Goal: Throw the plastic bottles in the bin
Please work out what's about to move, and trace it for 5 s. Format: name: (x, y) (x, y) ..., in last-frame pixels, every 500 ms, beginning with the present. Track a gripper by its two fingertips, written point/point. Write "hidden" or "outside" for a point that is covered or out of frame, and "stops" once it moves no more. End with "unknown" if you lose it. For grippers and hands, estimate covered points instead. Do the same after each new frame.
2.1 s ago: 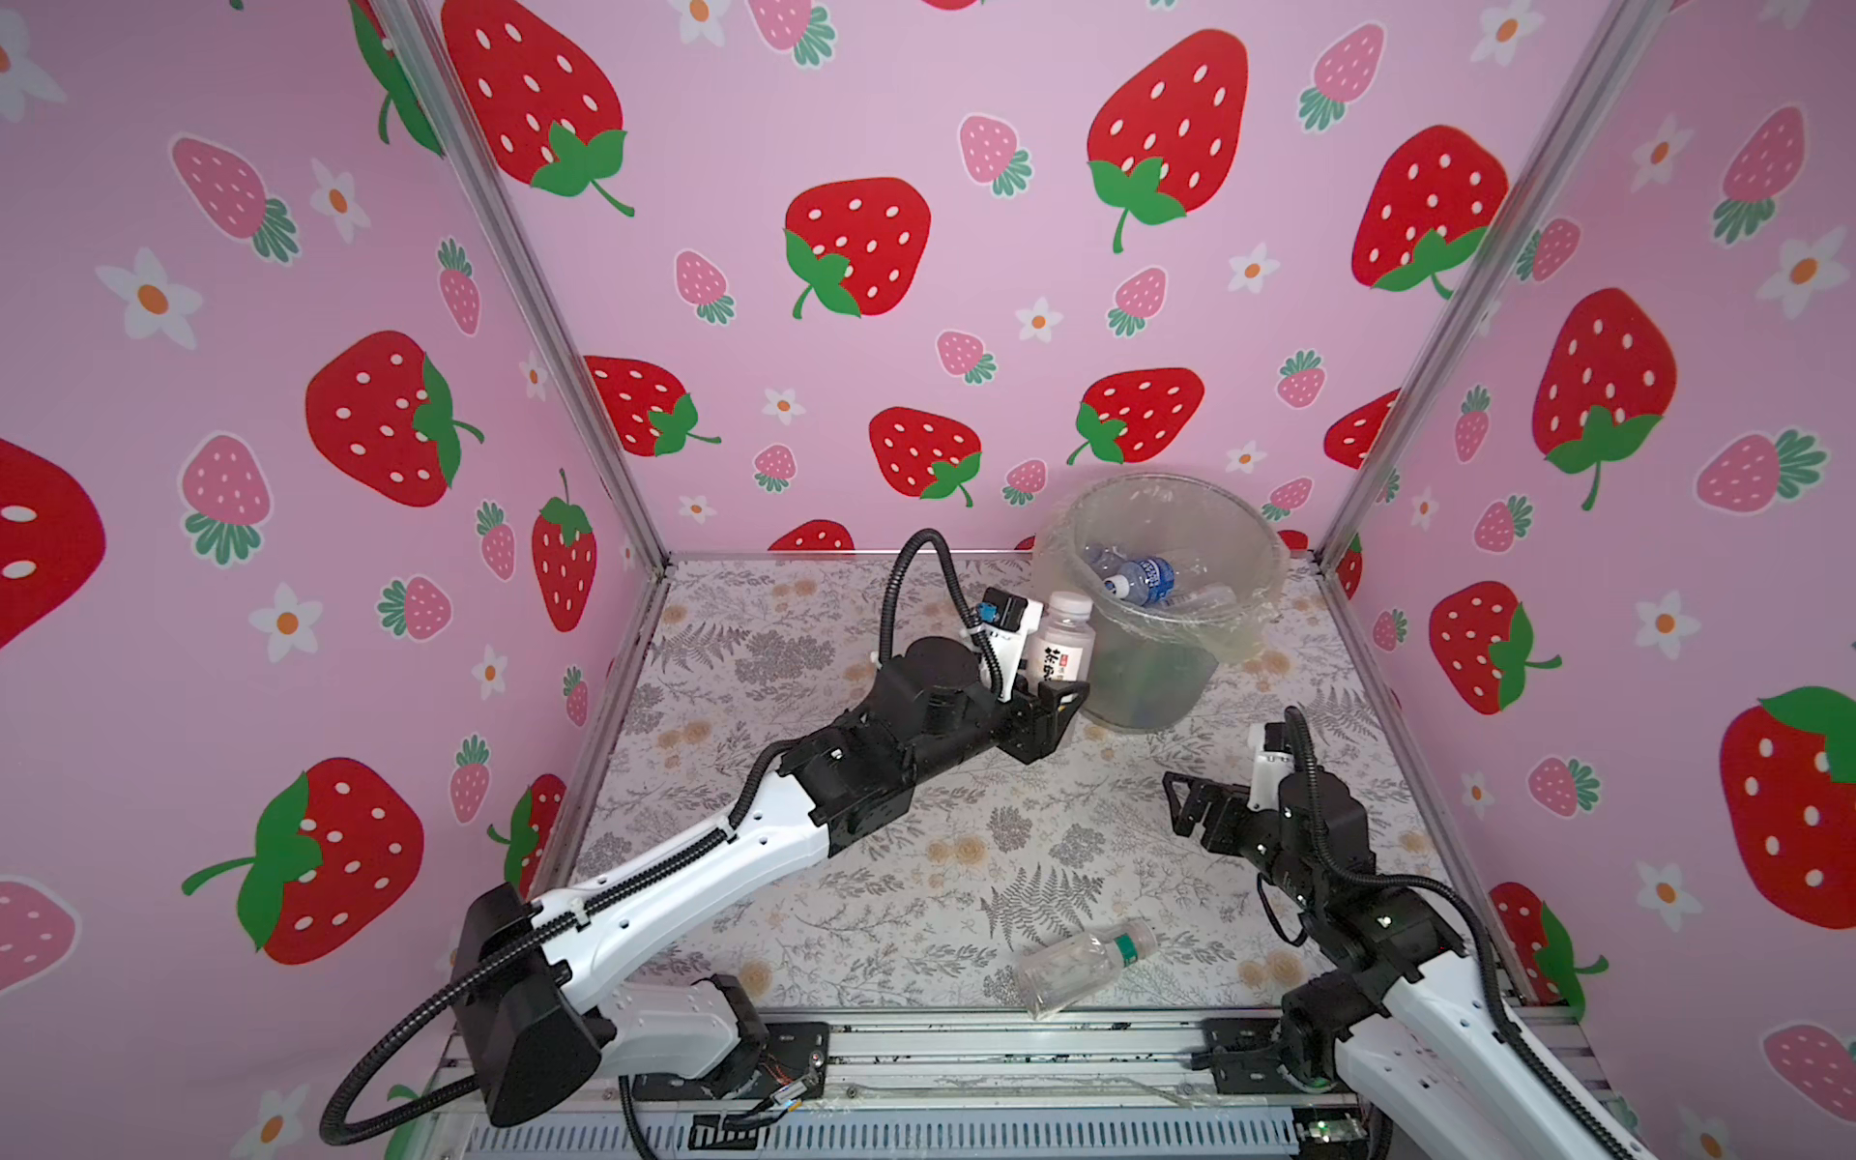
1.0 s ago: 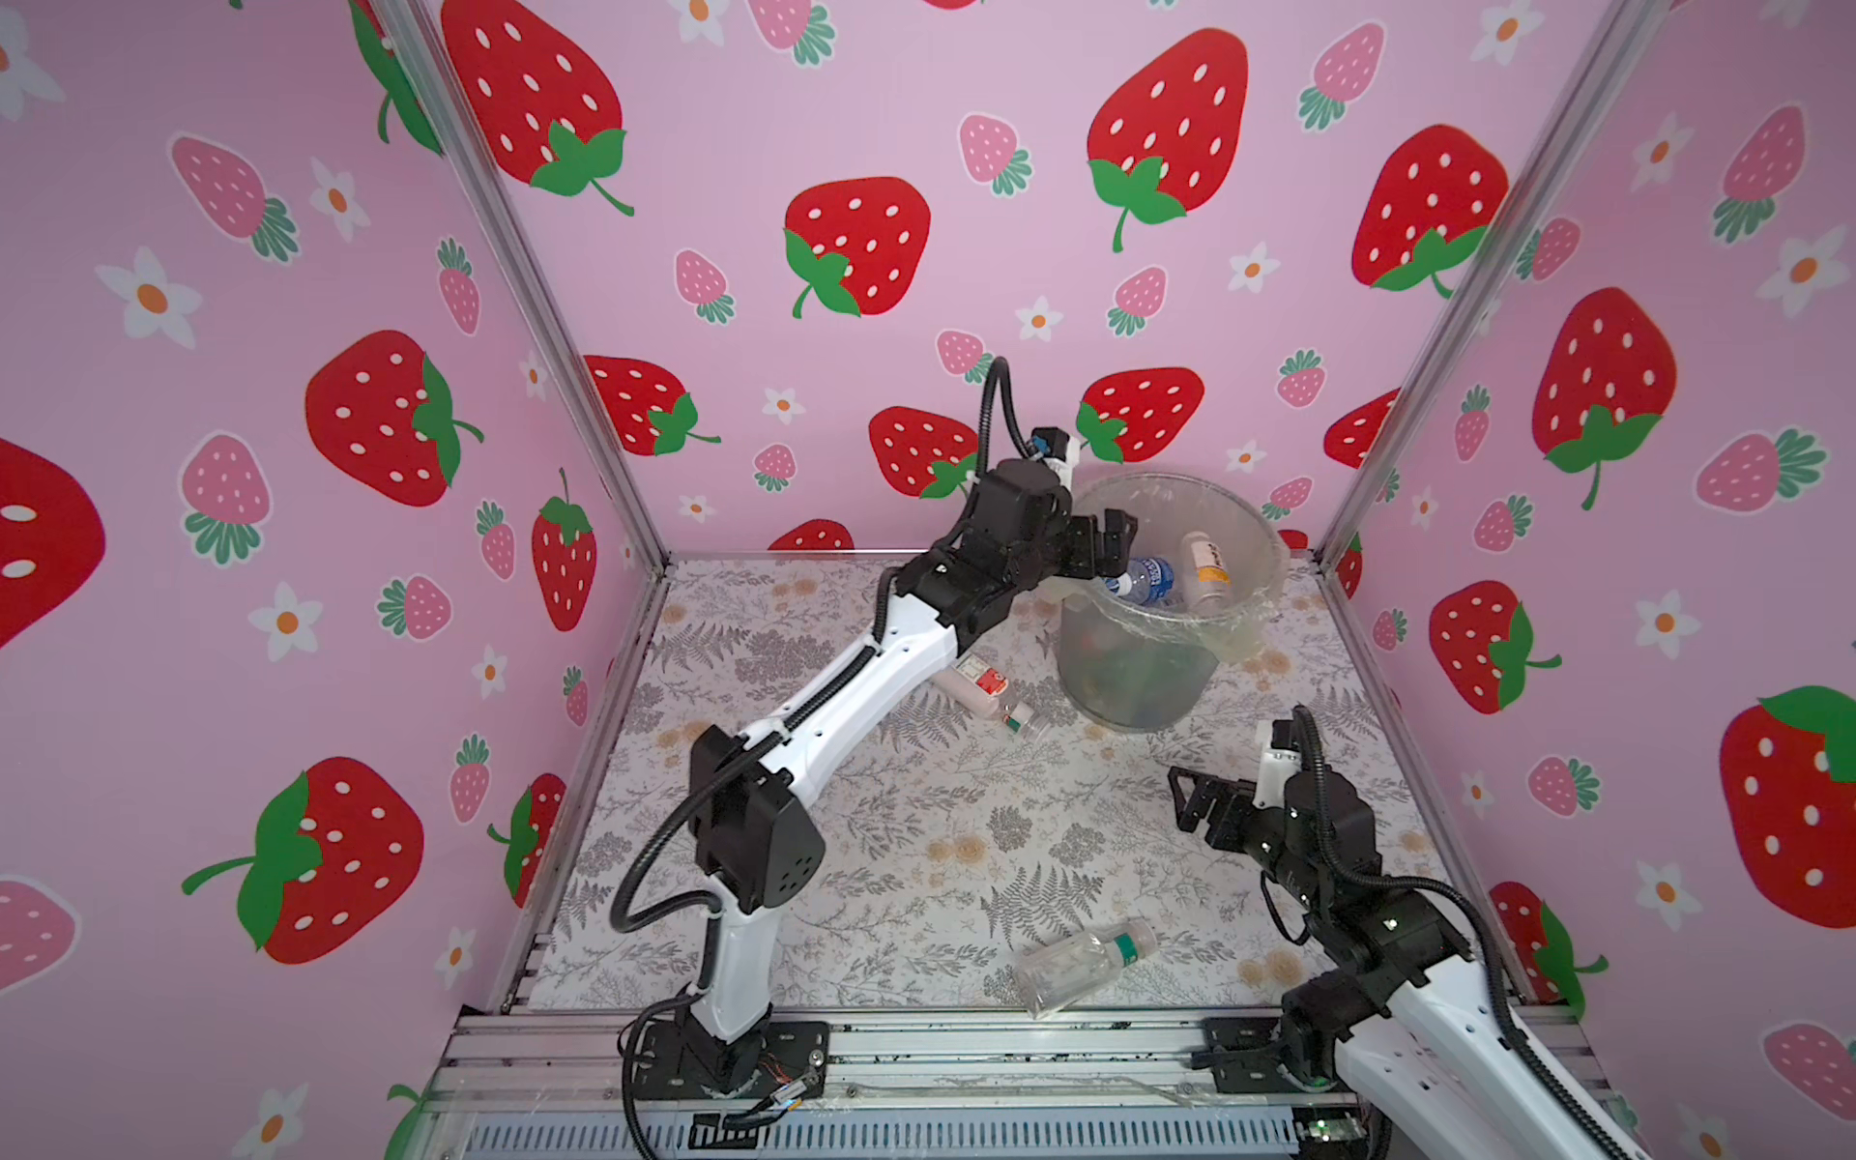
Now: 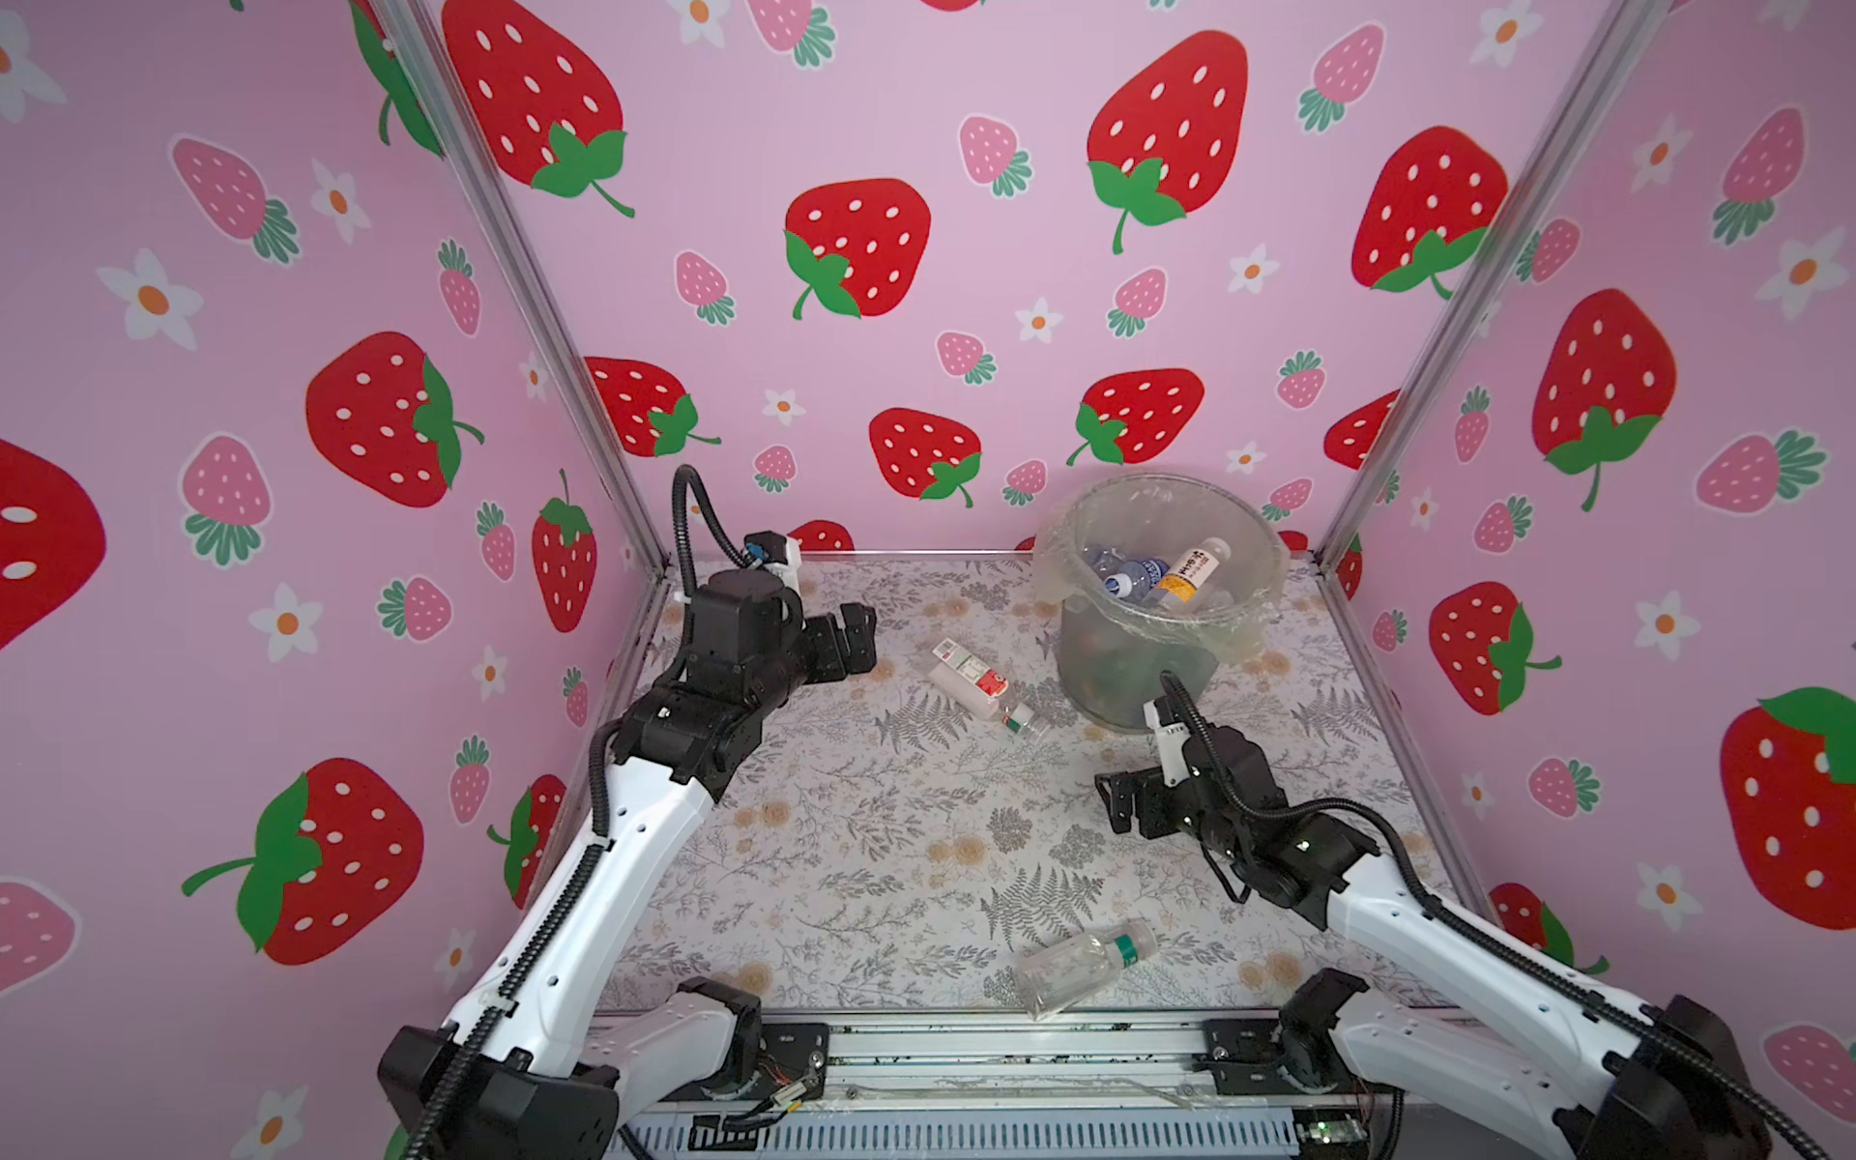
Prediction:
square bottle with red label: (974, 684) (974, 684) (974, 684) (974, 684) (974, 684) (975, 684) (978, 679) (973, 680) (992, 651) (1067, 645) (1143, 639)
robot's left gripper: (798, 622)/(873, 614) (761, 673)/(835, 658) (749, 679)/(822, 662) stops
robot's right gripper: (1101, 775)/(1166, 764) (1064, 764)/(1125, 740) (1029, 740)/(1084, 707) (1003, 727)/(1053, 692) (999, 719)/(1046, 686) (1002, 729)/(1036, 705) (1004, 732)/(1022, 718) (999, 743)/(1018, 727) (1005, 723)/(1027, 708) (1051, 711)/(1075, 699) (1128, 710)/(1156, 701)

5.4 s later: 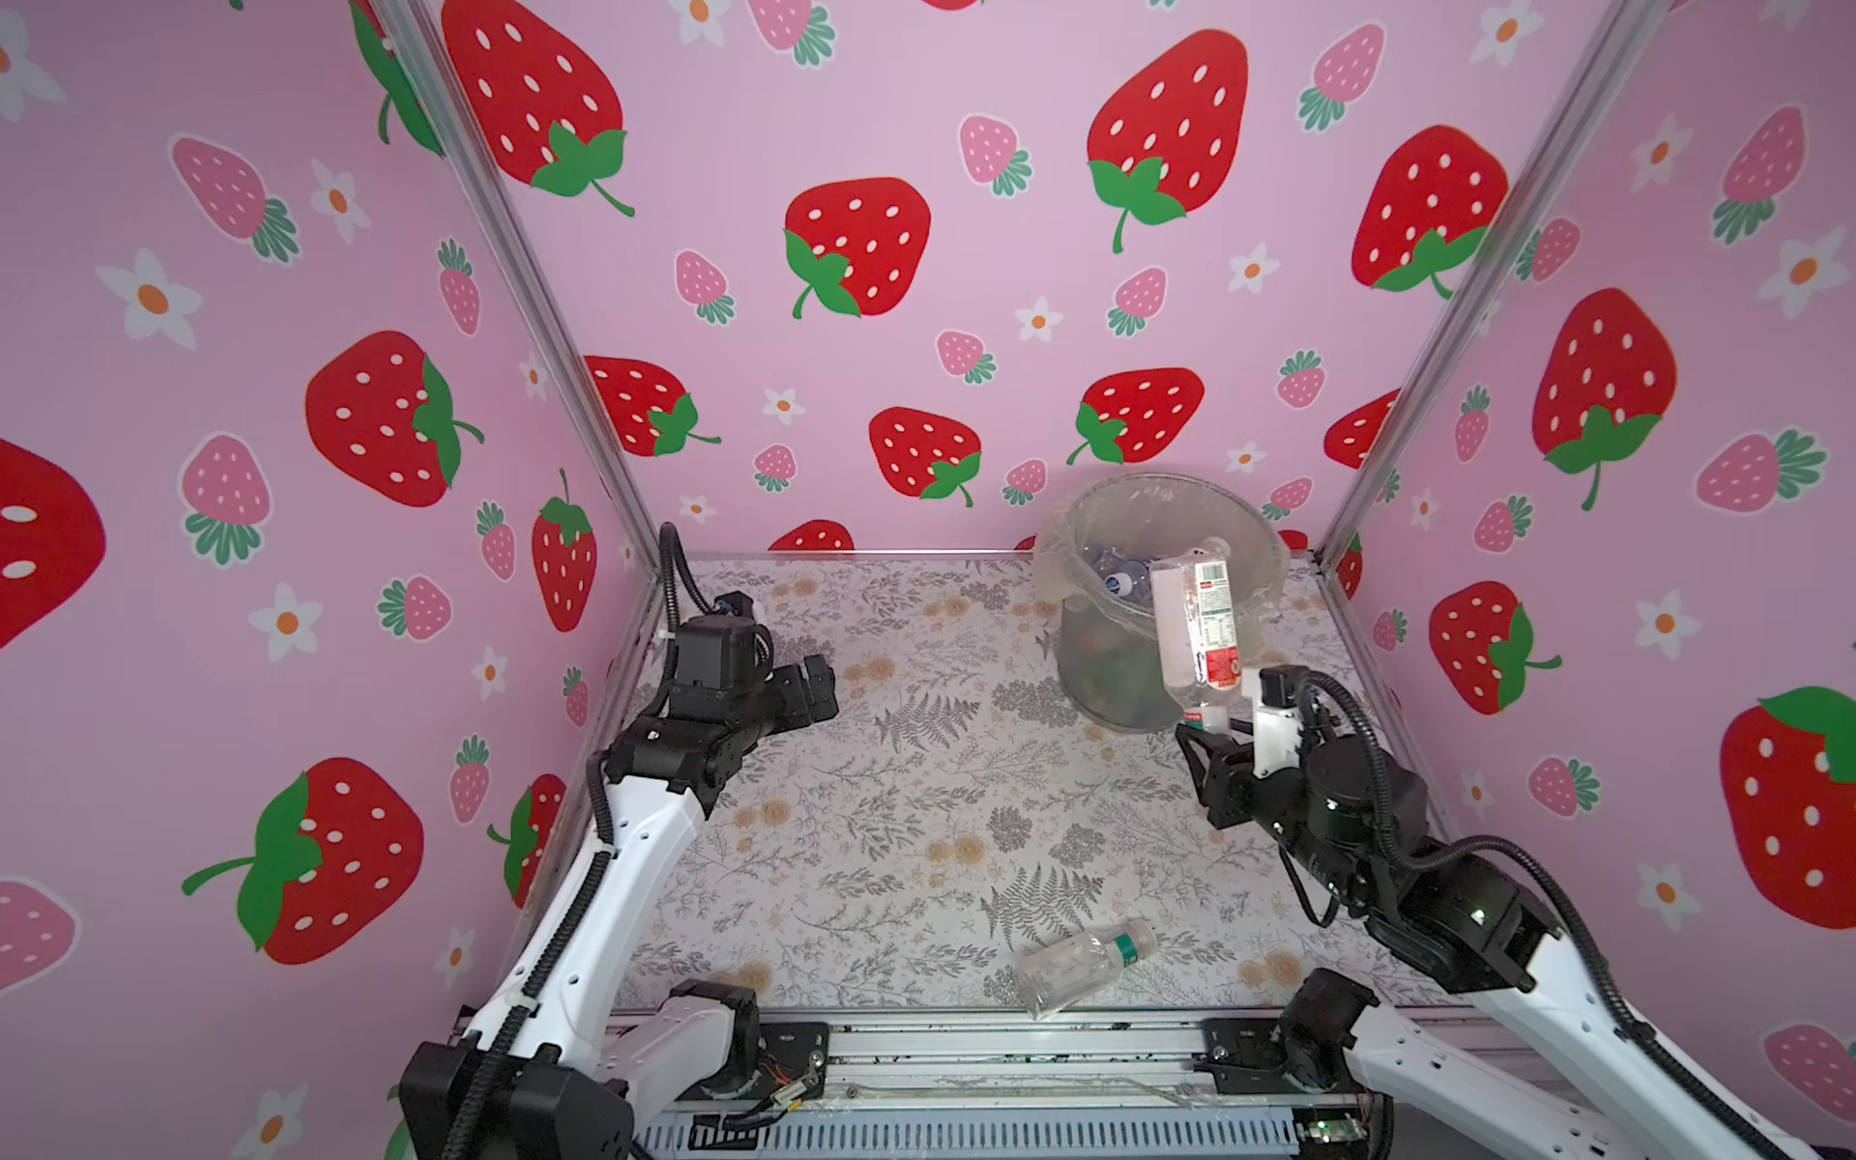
square bottle with red label: (1198, 635) (1209, 574) (1151, 544) (1152, 563) stops
robot's left gripper: (758, 690)/(830, 675) (760, 692)/(831, 676) (760, 692)/(831, 676) (763, 690)/(834, 675) (779, 688)/(848, 677) (841, 689)/(907, 697) (932, 726)/(995, 766) (1004, 800)/(1061, 858) (1037, 865)/(1093, 932) (1048, 915)/(1099, 989) (1043, 933)/(1081, 989)
robot's right gripper: (1181, 728)/(1212, 722) (1176, 689)/(1209, 686) (1162, 574)/(1231, 582) (1197, 600)/(1270, 607) (1190, 668)/(1260, 677) (1191, 698)/(1258, 710) (1197, 725)/(1260, 743) stops

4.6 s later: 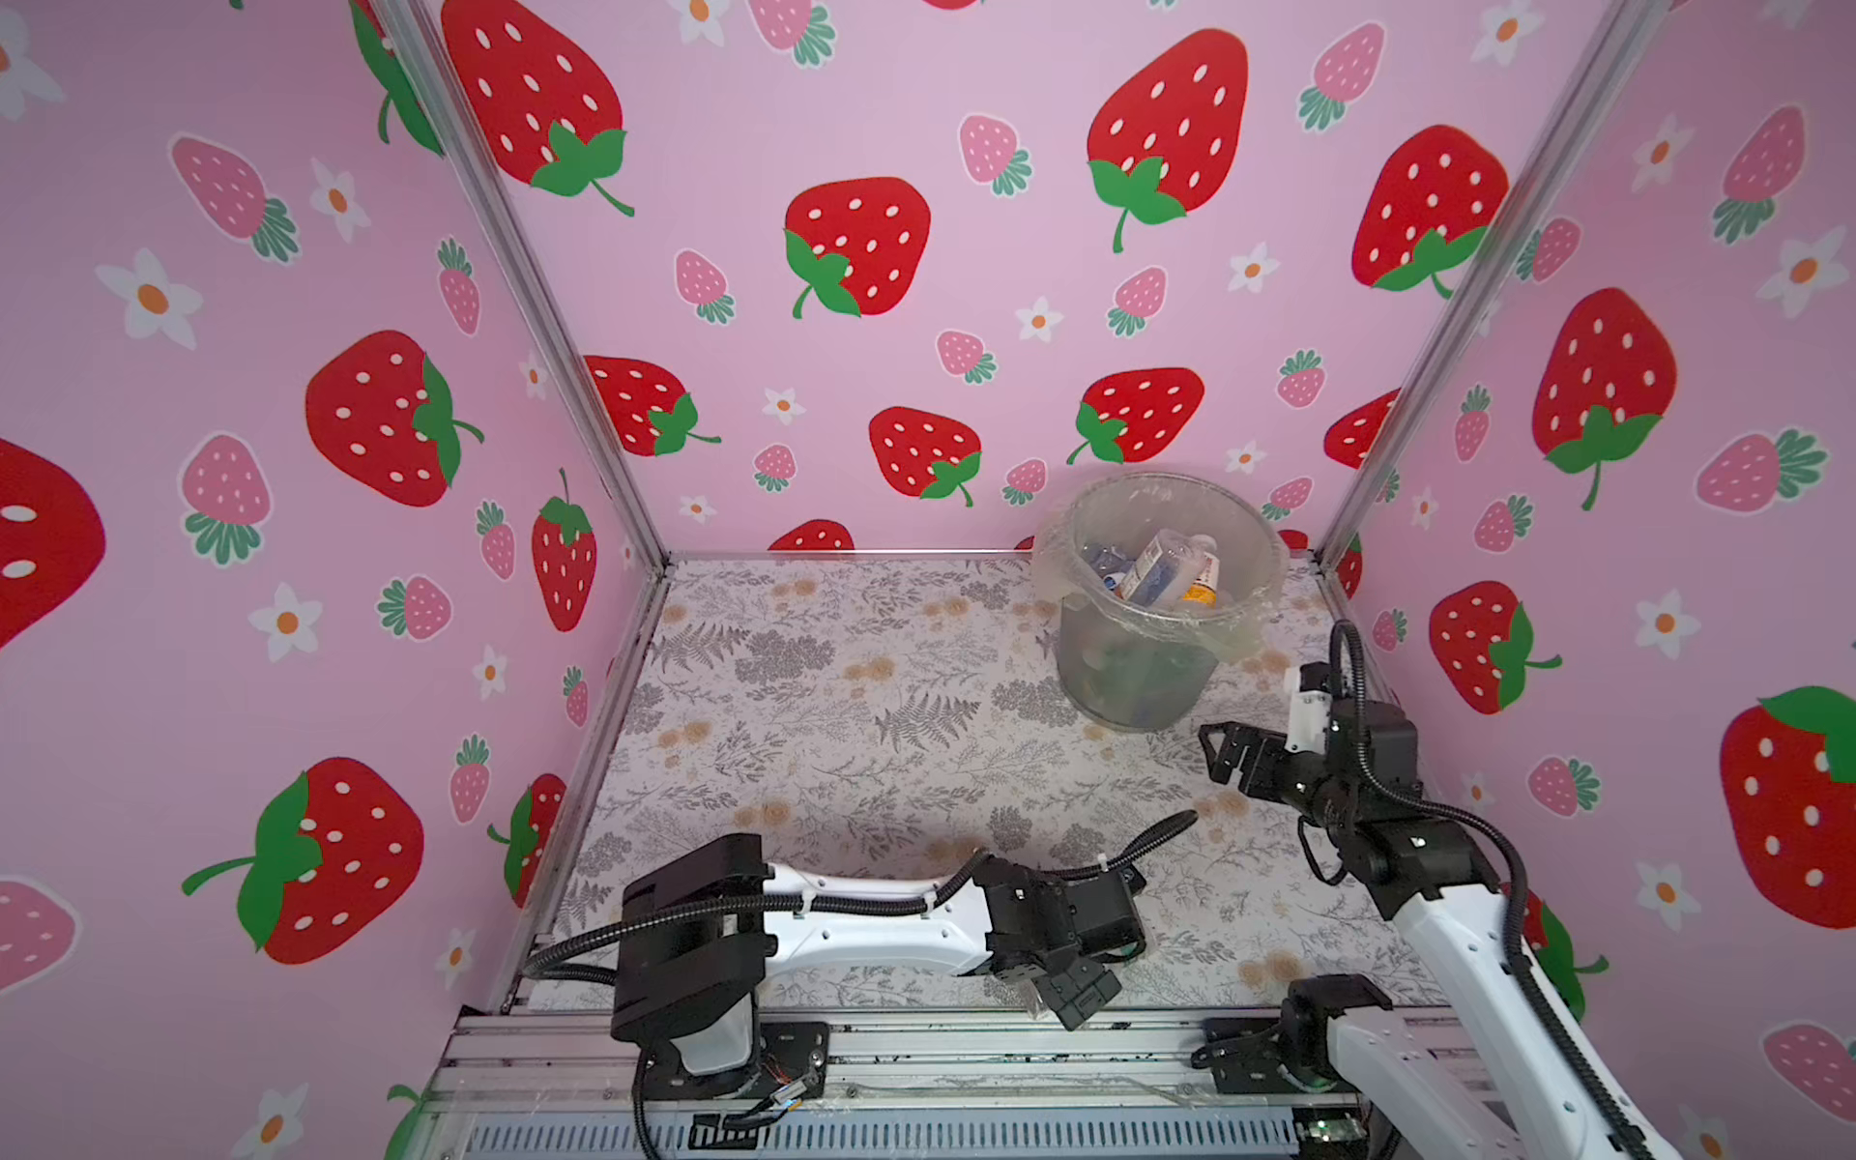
clear bottle with green band: (1082, 966) (1082, 963) (1073, 952) hidden (979, 742) (986, 661) (993, 625) (1069, 518) (1133, 496) (1128, 533) (1123, 529)
robot's left gripper: (1045, 918)/(1096, 991) (1044, 935)/(1079, 986) (1035, 922)/(1063, 959) (992, 850)/(1028, 873) (954, 767)/(993, 775) (958, 694)/(996, 698) (961, 661)/(998, 670) (1044, 529)/(1084, 540) (1092, 494)/(1161, 511) (957, 513)/(1038, 534) (837, 641)/(914, 643)

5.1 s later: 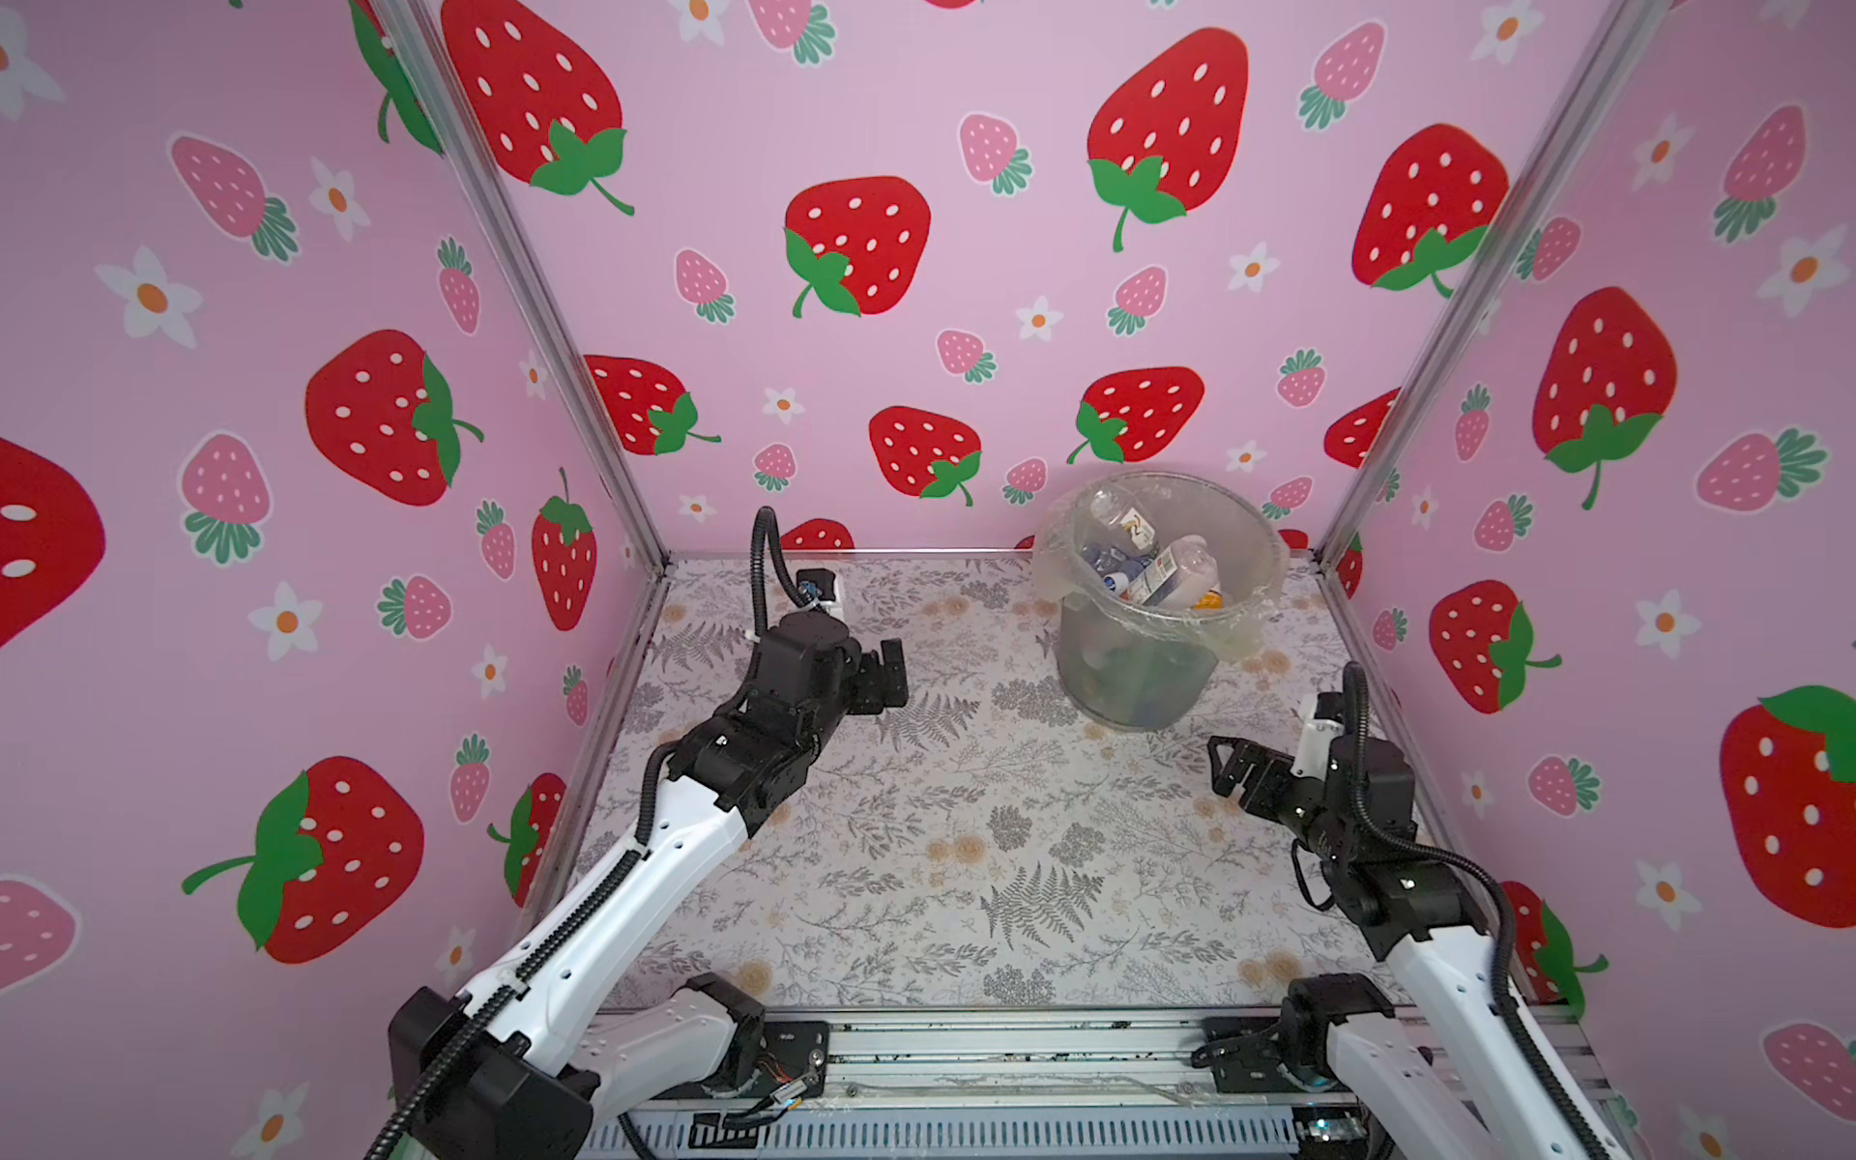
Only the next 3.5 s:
robot's left gripper: (821, 647)/(898, 646) (756, 714)/(832, 700) (714, 730)/(786, 712) (713, 733)/(781, 720) (748, 722)/(811, 719) stops
robot's right gripper: (1215, 741)/(1275, 766) (1226, 732)/(1289, 761) (1248, 724)/(1315, 757) (1275, 708)/(1343, 747) (1281, 705)/(1352, 740) (1276, 701)/(1349, 732) (1237, 701)/(1310, 713) (1233, 701)/(1306, 712)

